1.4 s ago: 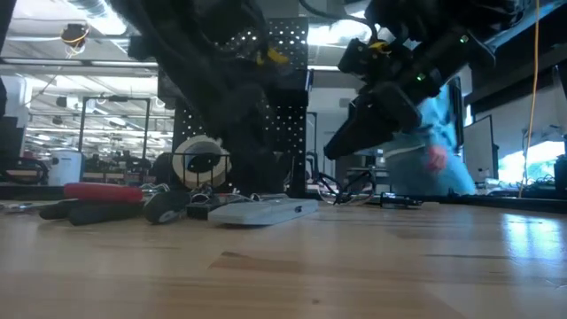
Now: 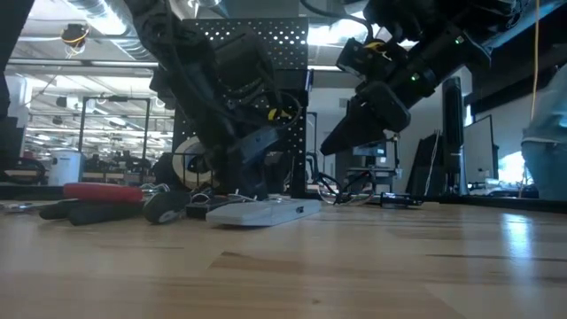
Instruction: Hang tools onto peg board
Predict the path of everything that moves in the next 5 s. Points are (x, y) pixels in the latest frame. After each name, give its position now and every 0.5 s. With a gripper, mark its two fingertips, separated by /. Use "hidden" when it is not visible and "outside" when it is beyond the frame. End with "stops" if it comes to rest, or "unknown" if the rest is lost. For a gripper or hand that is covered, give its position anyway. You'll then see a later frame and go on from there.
small silver metal piece: (263, 198) (278, 170) (293, 142) (303, 119) (300, 114) (300, 109) (298, 81) (286, 42) (282, 40) (287, 66) hidden
robot's left gripper: (257, 207)/(265, 208) (261, 202)/(264, 203) (280, 150)/(283, 149) (293, 128)/(295, 126) (292, 122)/(295, 120) (292, 124)/(296, 120) (234, 101)/(235, 93) (209, 125)/(211, 116) stops
robot's right gripper: (323, 152)/(324, 148) (325, 155)/(326, 150) (316, 139)/(313, 139) (307, 115)/(302, 121) (305, 117)/(303, 119) (306, 119)/(304, 121) (308, 108)/(307, 110) (285, 39)/(287, 41) (289, 52)/(293, 53) (289, 68)/(294, 70) (293, 45)/(300, 50)

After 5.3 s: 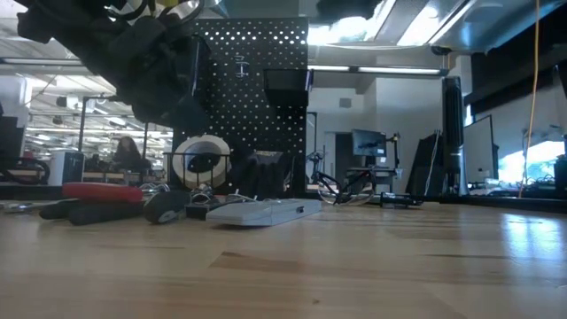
flat grey plastic case: (264, 213) (264, 213) (264, 213) (283, 212) (307, 212) stops
small shiny metal part: hidden hidden hidden hidden hidden hidden hidden hidden (283, 185) (290, 123) (296, 61)
robot's right gripper: (319, 8)/(320, 17) (311, 70)/(308, 77) (292, 182)/(291, 180) (312, 204)/(308, 198) (305, 165)/(307, 165) (306, 195)/(315, 198) (308, 207)/(317, 209) (306, 204)/(311, 204) (275, 179)/(281, 180) (273, 101)/(277, 106) (291, 10)/(294, 16)

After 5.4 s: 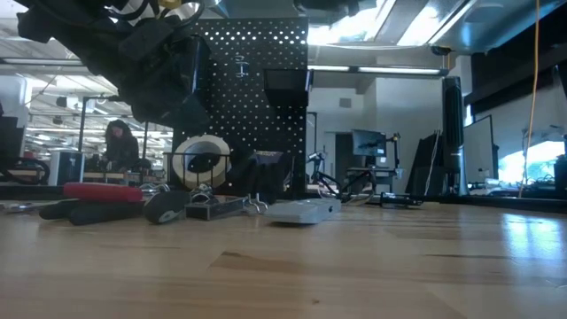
small shiny metal part: (301, 11) (297, 51) hidden hidden hidden hidden hidden hidden hidden hidden hidden
robot's left gripper: (204, 132)/(208, 124) (204, 133)/(209, 125) (204, 133)/(209, 125) (203, 134)/(209, 126) (203, 134)/(209, 125) (204, 133)/(210, 124) (217, 118)/(222, 105) (249, 65)/(252, 47) (233, 125)/(231, 120) (227, 156)/(222, 157) (222, 163)/(224, 164)
robot's right gripper: (296, 1)/(300, 6) (291, 49)/(295, 52) (290, 62)/(297, 65) (297, 51)/(304, 55) (334, 22)/(334, 30) (346, 76)/(341, 84) (347, 90)/(345, 98) (347, 96)/(344, 103) (347, 101)/(345, 108) stops

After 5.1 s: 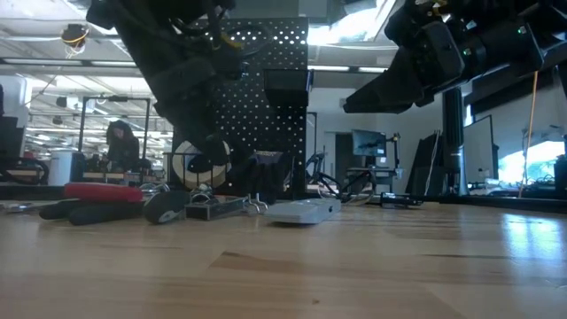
small metal clip: (201, 197) (201, 197) (201, 197) (201, 197) (201, 197) hidden hidden hidden (210, 175) (216, 129) (223, 73)
robot's left gripper: (222, 163)/(225, 164) (222, 162)/(227, 163) (224, 160)/(229, 161) (218, 176)/(210, 179) (217, 199)/(208, 206) (210, 203)/(200, 210) (212, 209)/(204, 216) (212, 213)/(206, 219) (219, 178)/(215, 175) (250, 90)/(251, 70) (287, 14)/outside
robot's right gripper: (348, 103)/(345, 109) (349, 104)/(346, 111) (349, 106)/(347, 112) (349, 106)/(347, 112) (350, 107)/(347, 113) (350, 108)/(347, 113) (350, 108)/(347, 113) (350, 107)/(347, 113) (350, 107)/(347, 113) (343, 90)/(341, 97) (309, 15)/(312, 17)

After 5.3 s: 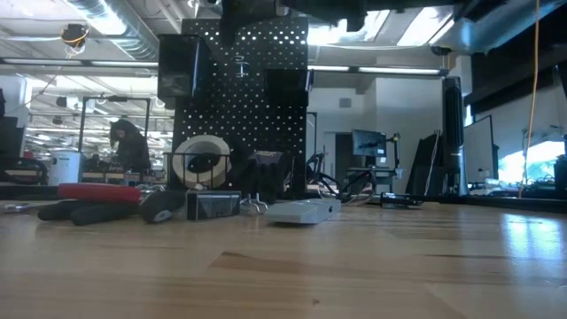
small metal clip: (227, 39) (228, 36) (222, 29) (214, 19) hidden (290, 27) (289, 64) hidden hidden hidden hidden
robot's left gripper: (290, 6)/outside (291, 1)/outside outside outside (192, 79)/(200, 56) (181, 118)/(191, 99) (182, 122)/(192, 105) stops
robot's right gripper: outside outside outside outside outside (286, 26)/(289, 28) (281, 66)/(285, 69) (281, 67)/(289, 70) outside/(283, 10) (267, 26)/(260, 39) (275, 132)/(263, 135)

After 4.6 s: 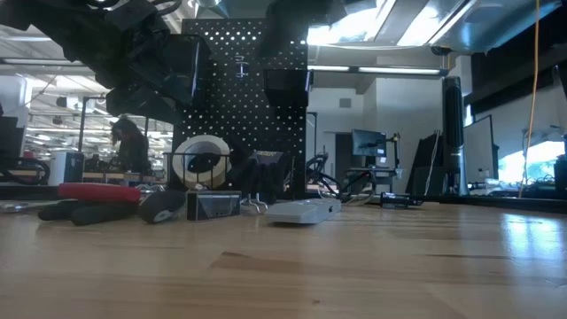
small black rectangular box: (214, 206) (214, 206) (214, 206) (214, 195) (216, 170) (246, 99) (272, 58) (281, 57) (289, 61) (288, 76) hidden
robot's right gripper: (271, 51)/(262, 62) (268, 141)/(257, 143) (241, 175)/(225, 174) (228, 205)/(214, 202) (226, 203)/(222, 203) (256, 101)/(253, 101) (296, 26)/(295, 27) (297, 42)/(298, 43) (290, 64)/(291, 65) (290, 74)/(291, 76) (293, 46)/(295, 50)

